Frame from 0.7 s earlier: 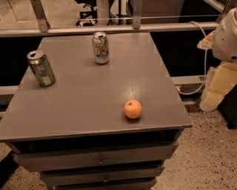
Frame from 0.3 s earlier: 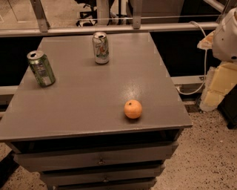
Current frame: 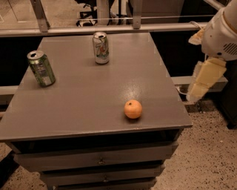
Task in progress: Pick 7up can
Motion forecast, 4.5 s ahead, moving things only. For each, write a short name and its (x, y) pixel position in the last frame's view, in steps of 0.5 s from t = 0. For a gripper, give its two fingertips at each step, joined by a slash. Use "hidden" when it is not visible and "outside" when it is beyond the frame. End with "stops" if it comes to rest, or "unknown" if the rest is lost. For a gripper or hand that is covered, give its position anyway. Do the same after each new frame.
robot gripper: (191, 98)/(190, 41) (163, 80)/(168, 31) (145, 73)/(155, 29) (129, 71)/(144, 32) (112, 66)/(131, 35) (100, 61)/(122, 35) (96, 58)/(114, 38) (95, 54)/(106, 41) (97, 50)/(105, 41) (98, 49)/(106, 40)

